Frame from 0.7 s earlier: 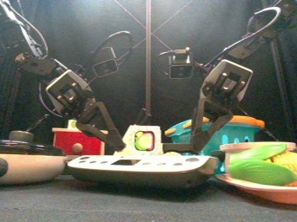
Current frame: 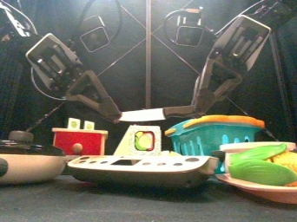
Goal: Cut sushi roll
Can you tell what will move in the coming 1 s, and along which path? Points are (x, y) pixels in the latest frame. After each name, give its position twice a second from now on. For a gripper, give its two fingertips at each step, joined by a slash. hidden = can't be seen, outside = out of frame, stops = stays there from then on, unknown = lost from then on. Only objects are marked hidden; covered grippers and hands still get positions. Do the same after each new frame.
toy knife with white blade and black handle: (159, 113) (159, 124) (159, 142)
left gripper: (116, 121)/(121, 115) (116, 130)/(120, 125) (115, 145)/(119, 141)
right gripper: (198, 116)/(194, 114) (198, 127)/(194, 124) (199, 146)/(195, 143)

